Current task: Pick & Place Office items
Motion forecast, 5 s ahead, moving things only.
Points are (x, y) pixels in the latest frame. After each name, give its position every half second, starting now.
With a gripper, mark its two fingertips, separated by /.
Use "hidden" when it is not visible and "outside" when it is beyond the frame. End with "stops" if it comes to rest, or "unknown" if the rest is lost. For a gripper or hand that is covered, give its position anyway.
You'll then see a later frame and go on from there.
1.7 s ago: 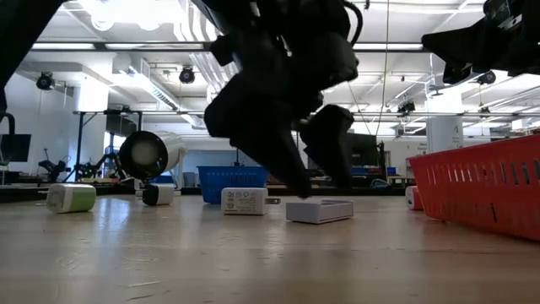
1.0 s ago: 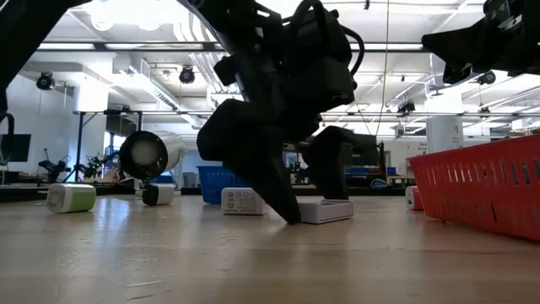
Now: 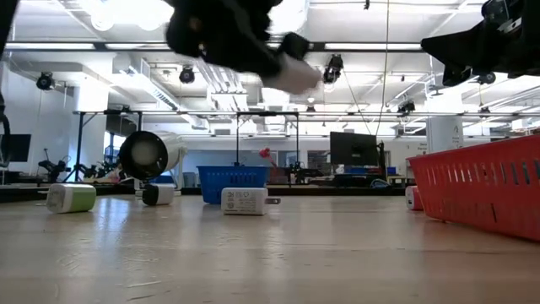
flat white box: (291, 74) (208, 38) (165, 46) (144, 68) (145, 84) (148, 77) (149, 73) hidden hidden hidden hidden
left gripper: (279, 71)/(305, 62) (209, 26)/(207, 46) (170, 33)/(163, 59) (148, 56)/(143, 81) (152, 77)/(143, 95) (157, 68)/(145, 87) (171, 80)/(159, 97) (200, 122)/(190, 131) (228, 164)/(222, 165) (242, 160)/(244, 156) (209, 81)/(212, 90)

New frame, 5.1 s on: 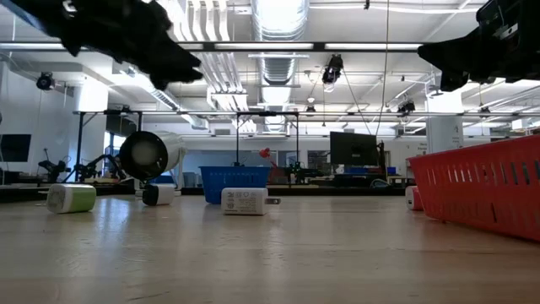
left gripper: (201, 63)/(203, 76) (175, 80)/(176, 80) (171, 94)/(172, 95) (166, 100)/(167, 101) (163, 108)/(164, 109) (163, 107)/(164, 108) (163, 108)/(164, 109) (162, 112)/(163, 112) (162, 113)/(163, 113) (160, 118)/(161, 118) (159, 119)/(160, 120)
right gripper: (418, 50)/(418, 52) (418, 49)/(418, 51) (418, 49)/(418, 51) (418, 49)/(418, 51) (418, 49)/(418, 51) (418, 48)/(418, 51) (413, 49)/(414, 52) (395, 76)/(396, 77) (398, 124)/(395, 122) (424, 182)/(412, 177) (439, 206)/(416, 202)

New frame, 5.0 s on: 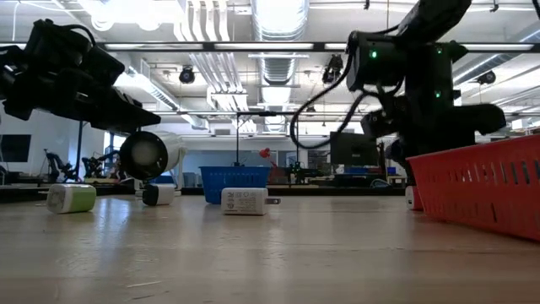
pink and white charger: (420, 198) (420, 198) (420, 198) (398, 160) (376, 78) (382, 41) (397, 50) (397, 81) (398, 73) (415, 56) (425, 56)
right gripper: (439, 206)/(416, 202) (437, 207)/(417, 202) (432, 207)/(418, 203) (402, 168)/(395, 161) (372, 79)/(375, 77) (375, 35)/(385, 44) (389, 44)/(399, 54) (386, 79)/(397, 83) (389, 69)/(399, 74) (408, 50)/(418, 59) (418, 51)/(428, 61)

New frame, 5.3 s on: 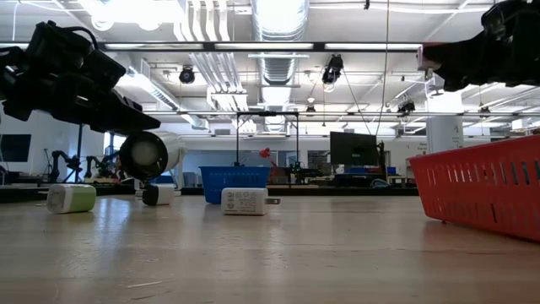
pink and white charger: (430, 57) (432, 43) (431, 26) (418, 1) (463, 3) (525, 21) (536, 102) (532, 103) (532, 123) hidden hidden
left gripper: (159, 124)/(160, 124) (159, 124)/(160, 124) (159, 124)/(160, 124) (159, 125)/(159, 125) (159, 126)/(159, 126) (159, 120)/(160, 121) (166, 80)/(166, 81) (149, 29)/(149, 30) (164, 58)/(164, 59) (164, 61)/(164, 62) (164, 62)/(164, 63)
right gripper: (423, 51)/(434, 62) (426, 35)/(438, 48) (426, 18)/(440, 32) (405, 0)/(427, 7) outside (506, 37)/(538, 26) (520, 125)/(538, 114) (514, 128)/(538, 116) (519, 147)/(538, 136) (524, 164)/(538, 154) outside

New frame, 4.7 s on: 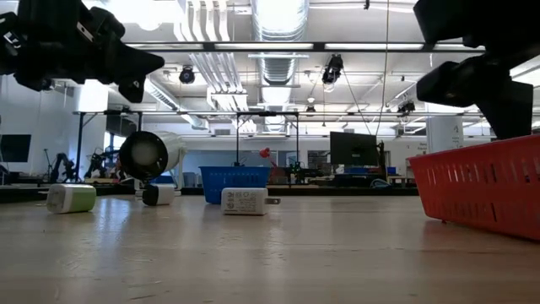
left gripper: (164, 62)/(164, 63) (164, 63)/(164, 64) (164, 64)/(164, 65) (163, 69)/(164, 70) (162, 76)/(163, 76) (162, 77)/(162, 78) (161, 79)/(162, 80) (163, 82)/(164, 83) (178, 74)/(178, 76) (211, 94)/(208, 95) (249, 149)/(240, 141)
right gripper: (517, 168)/(538, 158) outside outside outside (404, 43)/(406, 46) (402, 66)/(404, 68) (399, 88)/(401, 90) (398, 97)/(400, 99) stops

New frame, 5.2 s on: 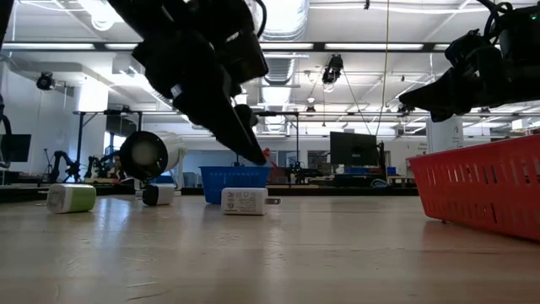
white charger with printed label: (246, 201) (246, 201) (239, 153) (232, 105) (204, 73) (143, 66) (129, 59) (128, 45) hidden hidden (290, 4)
left gripper: (263, 164)/(251, 152) (243, 210)/(252, 203) (238, 159)/(244, 151) (233, 107)/(235, 100) (205, 73)/(205, 70) (142, 64)/(142, 71) (128, 54)/(129, 66) (127, 38)/(128, 53) outside outside (293, 0)/(285, 18)
right gripper: (398, 99)/(400, 101) (398, 99)/(400, 101) (398, 99)/(400, 101) (398, 99)/(400, 101) (398, 98)/(400, 100) (397, 97)/(399, 98) (397, 96)/(399, 98) (397, 96)/(399, 98) (397, 96)/(398, 98) (397, 88)/(398, 90) (403, 52)/(405, 55)

